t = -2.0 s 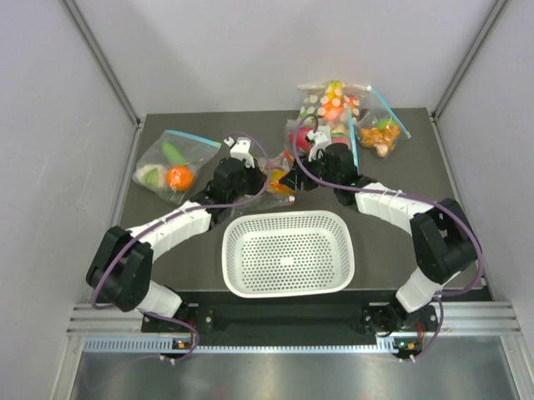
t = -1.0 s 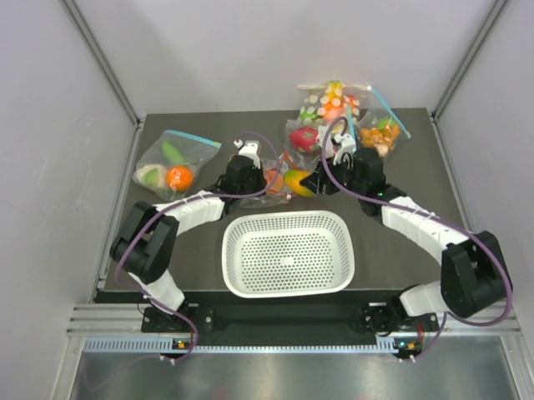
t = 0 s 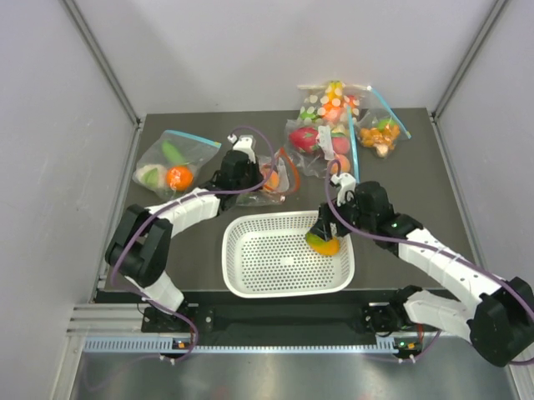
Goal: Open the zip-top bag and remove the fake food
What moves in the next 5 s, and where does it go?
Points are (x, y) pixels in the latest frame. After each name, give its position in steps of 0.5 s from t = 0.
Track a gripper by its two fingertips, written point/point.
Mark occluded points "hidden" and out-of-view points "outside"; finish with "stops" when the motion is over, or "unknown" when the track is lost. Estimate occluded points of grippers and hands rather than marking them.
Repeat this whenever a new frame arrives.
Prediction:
clear zip-top bag with orange zipper: (264, 178) (262, 182) (257, 186) (256, 187) (254, 188) (249, 190) (247, 190) (246, 187) (244, 186) (241, 187) (241, 190)
yellow-green mango: (323, 243) (308, 271) (301, 277) stops
orange-pink peach: (268, 179) (266, 182) (266, 185) (265, 186) (263, 186) (260, 184) (259, 183) (257, 181) (255, 181) (255, 183) (259, 186)
robot's left gripper: (261, 177)/(261, 177) (259, 174)/(259, 174) (254, 175)/(254, 175) (254, 177)/(254, 177) (255, 178)/(255, 178) (260, 178)/(260, 178) (241, 180)/(258, 183) (210, 183)/(232, 181) (212, 177)/(225, 175) (218, 176)/(226, 174) (224, 175)/(224, 175)
robot's right gripper: (312, 229)/(329, 219) (290, 186)/(304, 178) (273, 181)/(281, 176) (264, 180)/(274, 175) (258, 186)/(273, 178) (251, 185)/(269, 175) (250, 187)/(267, 177) (246, 187)/(263, 177) (245, 186)/(263, 177) (245, 184)/(263, 176) (249, 187)/(265, 180)

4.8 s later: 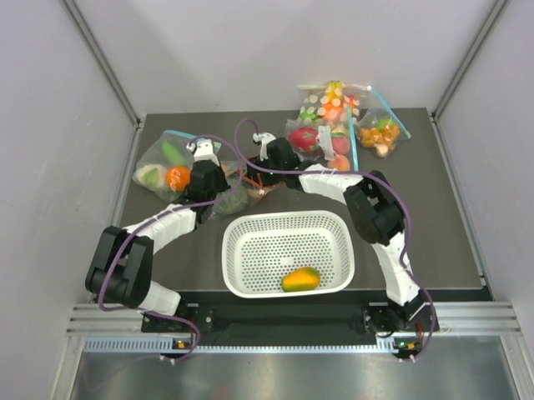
clear zip-top bag with orange zipper: (240, 188) (243, 192) (244, 192) (246, 192) (248, 192) (247, 192) (246, 196) (245, 199) stops
orange-pink peach: (256, 185) (266, 187) (277, 183) (296, 194) (315, 234) (312, 237) (315, 240) stops
green netted melon with stem: (230, 198) (232, 203) (233, 205) (234, 204) (234, 203) (234, 204) (234, 207) stops
small dark purple fruit: hidden (249, 182) (249, 184) (255, 187) (257, 185) (258, 187) (258, 190) stops
small yellow-orange food piece: (225, 171) (230, 176) (230, 178) (231, 178) (234, 177) (233, 178) (231, 181) stops
robot's left gripper: (223, 175)/(223, 175) (227, 178)/(227, 178) (225, 182)/(225, 182) (229, 180)/(229, 180) (233, 178)/(233, 178) (232, 181)/(232, 181) (231, 185)/(231, 185) (232, 186)/(232, 186) (232, 186)/(232, 186) (236, 186)/(236, 186) (239, 188)/(239, 188)
robot's right gripper: (248, 185)/(262, 179) (261, 192)/(277, 186) (274, 177)/(289, 174) (291, 192)/(306, 182) (309, 232)/(324, 223) (307, 235)/(326, 223) (292, 192)/(309, 183) (263, 186)/(278, 179) (250, 200)/(263, 193) (244, 197)/(257, 188) (246, 191)/(254, 185)

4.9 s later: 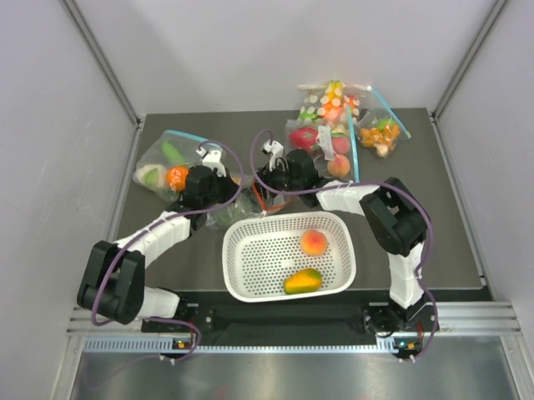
clear zip-top bag with orange zipper: (246, 201) (244, 202) (243, 203) (245, 201) (247, 198) (250, 191) (253, 186) (251, 188) (251, 195) stops
green netted melon with stem: (233, 210) (234, 211) (236, 212) (244, 208) (250, 203) (256, 196) (258, 188) (260, 182) (261, 175) (274, 158) (297, 169)
small dark purple fruit: (259, 193) (259, 193) (259, 195) (263, 192) (267, 188) (269, 178) hidden hidden hidden (256, 189) (256, 187)
small yellow-orange food piece: (232, 182) (233, 184) (236, 185) (236, 184) (235, 184) (233, 188) (237, 196) (239, 195) (236, 195) (237, 195) (236, 190)
robot's left gripper: (239, 187)/(239, 187) (239, 189)/(239, 189) (233, 189)/(239, 189) (234, 190)/(234, 190) (233, 193)/(233, 193) (233, 196)/(233, 196) (230, 196)/(237, 196) (228, 193)/(233, 193) (232, 199)/(232, 199) stops
robot's right gripper: (245, 192)/(254, 185) (251, 183)/(252, 182) (260, 190)/(260, 189) (272, 183)/(272, 183) (280, 180)/(280, 180) (272, 165)/(273, 165) (267, 159)/(267, 159) (267, 154)/(267, 154) (276, 144)/(276, 144) (290, 129)/(290, 129) (313, 139)/(313, 139)

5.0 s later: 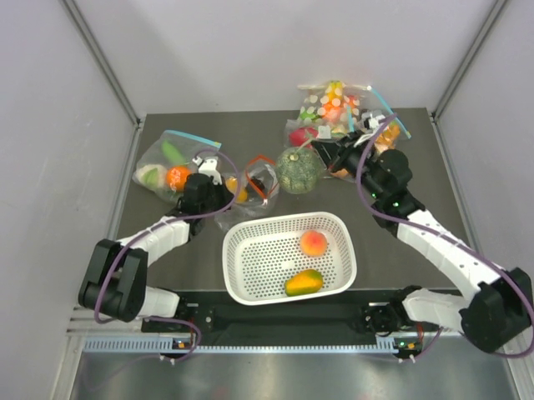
orange-pink peach: (314, 243) (314, 243) hidden (317, 258) (322, 252) (320, 246) stops
green netted melon with stem: (299, 170) (315, 220) (310, 249) (299, 262) (286, 251) (278, 244) (269, 247) stops
robot's left gripper: (232, 196)/(232, 196) (234, 186)/(234, 186) (234, 186)/(234, 186) (235, 187)/(235, 187) (235, 187)/(235, 187) (237, 189)/(237, 189) (238, 192)/(238, 192) (239, 193)/(239, 193) (240, 194)/(240, 194) (242, 195)/(242, 195) (245, 195)/(245, 195)
robot's right gripper: (315, 140)/(315, 140) (325, 189)/(325, 189) (329, 217)/(329, 217) (313, 227)/(313, 226) (306, 226)/(311, 222) (300, 208)/(319, 194) (274, 164)/(289, 156) (266, 174)/(276, 168) (261, 181)/(270, 175) (255, 189)/(267, 181) (249, 190)/(263, 181)

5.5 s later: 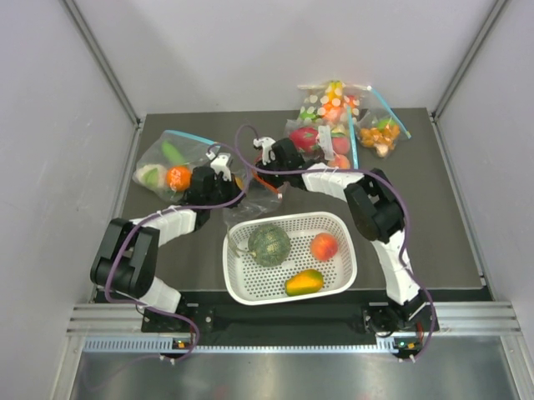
small dark purple fruit: (257, 187) (264, 187) (261, 182) (261, 184) (260, 185) (260, 185) (260, 182) (265, 180) (270, 181) (276, 186) (290, 184)
small yellow-orange food piece: (238, 185) (244, 185) (241, 181) (242, 183) (243, 186) (242, 185) (242, 182) (246, 177) stops
robot's left gripper: (244, 194)/(244, 194) (240, 192)/(240, 192) (239, 187)/(239, 187) (240, 186)/(240, 186) (236, 182)/(248, 184) (219, 180)/(241, 179) (231, 177)/(239, 176) (239, 172)/(240, 172) stops
robot's right gripper: (258, 187)/(260, 186) (272, 190)/(274, 189) (275, 187)/(276, 186) (261, 182)/(271, 176) (263, 181)/(277, 174) (263, 185)/(277, 178) (258, 183)/(272, 176) (256, 185)/(270, 179) (259, 179)/(267, 176) (272, 192)/(280, 189) (288, 189)/(297, 184)

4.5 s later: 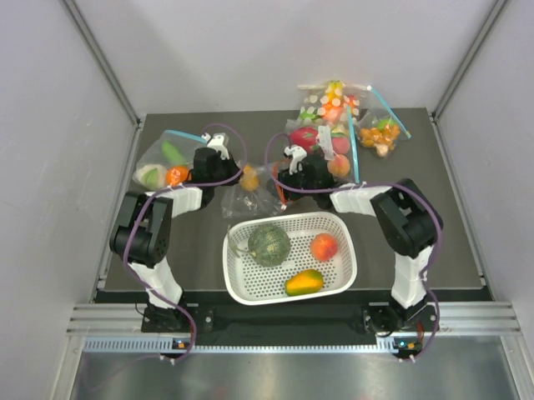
clear zip-top bag with orange zipper: (256, 190) (258, 189) (261, 189) (262, 188) (263, 190) (263, 191) (262, 191) (262, 193) (263, 194) (265, 196) (269, 197)
small dark purple fruit: (276, 187) (291, 184) (306, 193) (305, 238) stops
small yellow-orange food piece: (249, 177) (249, 178) (250, 179) (250, 179) (252, 179) (254, 178) (255, 179) (258, 179) (262, 176) (266, 177) (269, 181)
robot's left gripper: (241, 173)/(242, 173) (241, 174)/(242, 174) (241, 179)/(242, 179) (241, 180)/(242, 180) (242, 181)/(243, 181) (246, 182)/(247, 181) (247, 182)/(248, 182) (252, 183)/(252, 183) (257, 184)/(258, 184) (260, 185)/(260, 185) (259, 186)/(265, 186)
robot's right gripper: (273, 193)/(282, 189) (289, 188)/(298, 184) (306, 204)/(315, 197) (307, 245)/(320, 234) (304, 234)/(321, 221) (298, 181)/(314, 174) (287, 181)/(301, 174) (278, 182)/(290, 176) (272, 191)/(284, 183) (275, 192)/(288, 184) (275, 198)/(288, 190)

